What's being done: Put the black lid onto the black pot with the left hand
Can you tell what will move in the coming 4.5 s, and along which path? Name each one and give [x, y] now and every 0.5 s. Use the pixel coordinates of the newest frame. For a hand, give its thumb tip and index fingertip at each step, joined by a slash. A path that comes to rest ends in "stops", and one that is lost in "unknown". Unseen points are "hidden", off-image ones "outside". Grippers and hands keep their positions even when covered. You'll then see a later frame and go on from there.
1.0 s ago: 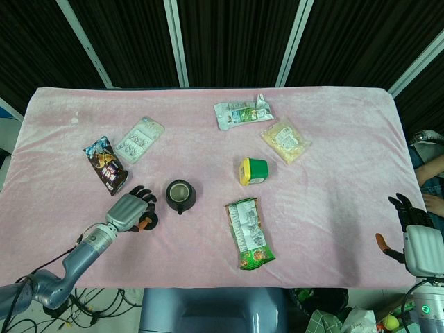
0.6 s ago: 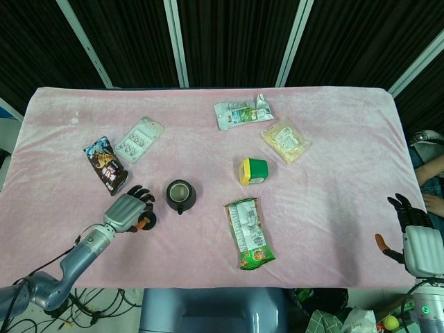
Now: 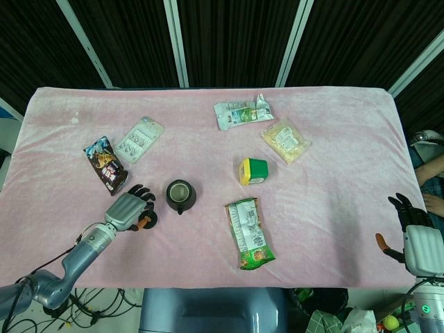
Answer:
black lid with orange knob: [148, 219] [148, 218] [153, 201] [171, 188] [178, 190] stops
left robot hand: [145, 221]/[150, 212] [146, 220]/[150, 211] [151, 203]/[154, 194] [169, 189]/[172, 181] [176, 191]/[180, 183] [177, 193]/[181, 185] [178, 193]/[182, 185] [178, 194]/[182, 185] [178, 191]/[194, 160] [123, 192]/[131, 166]

